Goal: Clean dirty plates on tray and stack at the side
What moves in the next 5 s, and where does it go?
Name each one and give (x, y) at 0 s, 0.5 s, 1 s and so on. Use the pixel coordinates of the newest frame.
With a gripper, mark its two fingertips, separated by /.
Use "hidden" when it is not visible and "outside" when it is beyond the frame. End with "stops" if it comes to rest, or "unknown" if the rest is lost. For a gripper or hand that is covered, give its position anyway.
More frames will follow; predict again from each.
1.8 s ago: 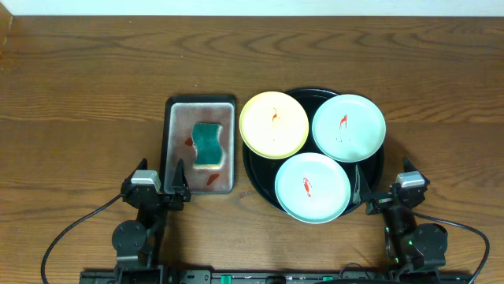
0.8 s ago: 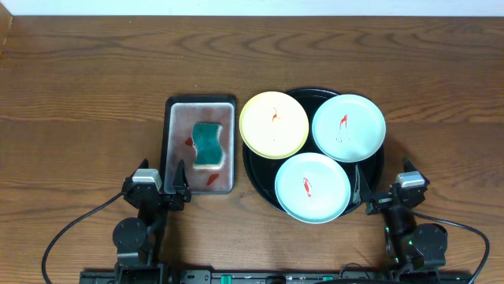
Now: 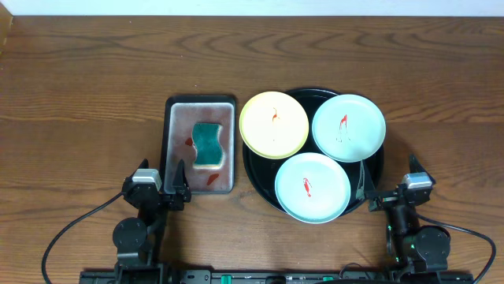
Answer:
green and yellow sponge: (207, 145) (207, 145) (207, 145) (207, 145) (207, 145) (208, 148) (206, 135) (206, 130) (194, 126) (198, 115) (201, 124)
robot's left gripper: (148, 161)/(181, 162) (153, 168)/(183, 165) (151, 162)/(181, 153) (156, 122)/(186, 115) (195, 140)/(221, 137) (208, 147)/(210, 146) (206, 134)/(208, 133) (206, 131)/(208, 130) (193, 129)/(195, 128) (200, 115)/(201, 115) (201, 114)/(203, 113)
robot's right gripper: (364, 162)/(408, 156) (362, 158)/(404, 153) (348, 140)/(387, 137) (344, 136)/(381, 131) (343, 136)/(381, 131) (343, 137)/(381, 131) (337, 155)/(371, 151) (334, 169)/(354, 168) stops

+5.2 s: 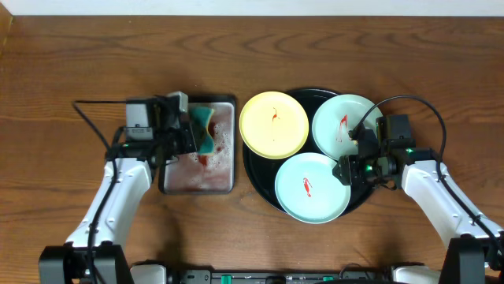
green and yellow sponge: (202, 130) (213, 155) (299, 155) (308, 175) (313, 164) (301, 165) (305, 162) (306, 160) (288, 168) (225, 148) (212, 154)
robot's left gripper: (202, 130)/(204, 130) (213, 154)/(215, 154) (300, 156)/(302, 156) (300, 175)/(302, 175) (314, 170)/(316, 170) (307, 157)/(309, 158) (303, 165)/(305, 166) (308, 155)/(310, 156) (297, 176)/(299, 177) (227, 147)/(230, 147) (203, 153)/(223, 151)
robot's right gripper: (335, 173)/(351, 172) (343, 180)/(343, 180) (342, 179)/(342, 179) (342, 179)/(342, 179) (342, 179)/(342, 179) (342, 179)/(342, 179) (342, 179)/(342, 179) (342, 179)/(342, 179) (342, 180)/(342, 180) (340, 183)/(345, 183) (341, 188)/(341, 188)

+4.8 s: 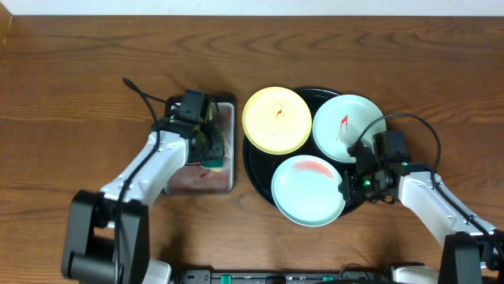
green and yellow sponge: (213, 150) (210, 161) (207, 166) (207, 166) (207, 165) (207, 165) (208, 164) (208, 163) stops
mint green plate: (309, 191) (320, 170) (331, 152) (327, 138) (327, 130) (327, 126) (327, 123) (327, 121) (336, 118) (350, 113) (378, 109)
robot's left gripper: (211, 149)/(214, 148) (198, 165)/(220, 163) (207, 168)/(210, 168) (197, 148)/(220, 146) (207, 146)/(210, 145) (196, 151)/(217, 149) (193, 164)/(215, 163) (205, 170)/(207, 170) (202, 159)/(217, 155) (210, 155)/(211, 155) (202, 156)/(219, 153)
robot's right gripper: (342, 190)/(342, 190) (357, 162)/(357, 162) (365, 142)/(365, 142) (354, 124)/(354, 124) (355, 118)/(355, 118) (355, 111)/(355, 111) (352, 109)/(352, 109) (353, 108)/(353, 108) (353, 108)/(353, 108) (354, 110)/(354, 110) (414, 112)/(414, 112)

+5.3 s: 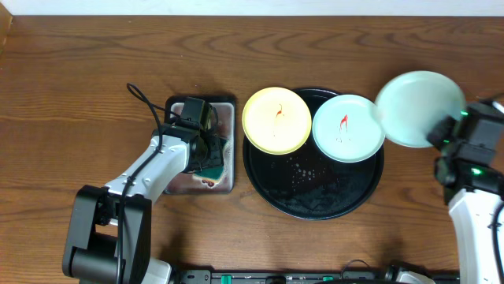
green and yellow sponge: (210, 161) (210, 161) (210, 161) (210, 161) (210, 161) (210, 161) (211, 151) (207, 126) (204, 113) (204, 113) (209, 120)
mint green plate: (421, 109) (442, 133) (426, 137) (422, 138) stops
mint green plate: (349, 128) (349, 128) (349, 128) (345, 134) (340, 143) (334, 152) (330, 155) (332, 157) (332, 156) (332, 157) (331, 162)
robot's left gripper: (200, 160)/(219, 158) (199, 161)/(219, 158) (199, 161)/(219, 158) (199, 161)/(219, 158) (199, 161)/(219, 158) (200, 161)/(219, 158) (210, 160)/(212, 159) (202, 123)/(203, 122) (199, 113)/(201, 113) stops
robot's right gripper: (455, 126)/(455, 126) (466, 157)/(466, 157) (417, 120)/(431, 128) (374, 127)/(384, 129) (379, 130)/(379, 130) (376, 144)/(376, 144) (365, 150)/(365, 150) (366, 150)/(366, 150) (366, 151)/(366, 151) stops

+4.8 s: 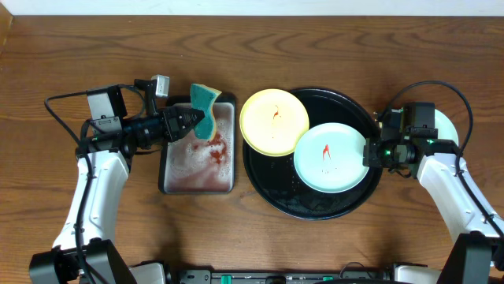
green and yellow sponge: (205, 112) (218, 137) (263, 146) (309, 163) (325, 172) (321, 174) (300, 166) (254, 142) (220, 135) (210, 140) (209, 143)
mint green plate: (332, 158) (329, 170) (326, 174) (326, 174) (325, 175) (324, 175) (322, 176) (320, 175) (319, 175) (325, 165) (349, 139)
robot's left gripper: (201, 113)/(202, 113) (213, 137)/(215, 137) (267, 138)/(269, 139) (324, 157)/(325, 157) (318, 178)/(320, 179) (323, 165)/(325, 165) (304, 170)/(306, 170) (268, 147)/(270, 147) (206, 125)/(208, 125) (205, 137)/(221, 135) (198, 131)/(222, 129)
robot's right gripper: (366, 152)/(366, 152) (364, 165)/(364, 165) (360, 170)/(360, 170) (360, 170)/(360, 170) (359, 173)/(359, 173) (358, 173)/(358, 173) (357, 173)/(357, 173) (352, 169)/(363, 169) (351, 169)/(354, 169) (355, 169)/(355, 169) (388, 133)/(388, 133)

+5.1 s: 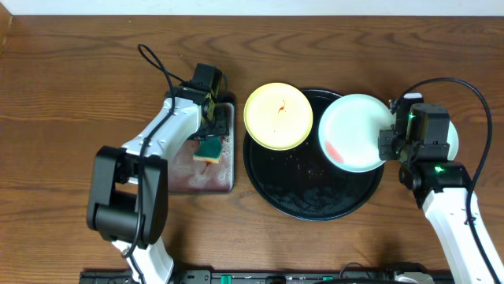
mint green plate: (356, 133) (345, 130) (343, 129) (340, 128) (345, 116) (349, 109) (360, 110) (409, 119) (421, 136) stops
robot's left gripper: (197, 130)/(221, 128) (210, 135)/(212, 135) (193, 147)/(219, 145) (205, 156)/(207, 156) (195, 129)/(222, 126) (207, 134)/(210, 134) (194, 136)/(219, 134) (195, 147)/(218, 145) stops
robot's right gripper: (394, 128)/(394, 128) (374, 116)/(374, 116) (370, 112)/(370, 112) (368, 111)/(368, 111) (371, 96)/(371, 96) (375, 94)/(375, 94) (377, 91)/(377, 91) (458, 136)/(458, 136) (417, 104)/(434, 113) (324, 97)/(356, 92) (304, 115)/(312, 114)

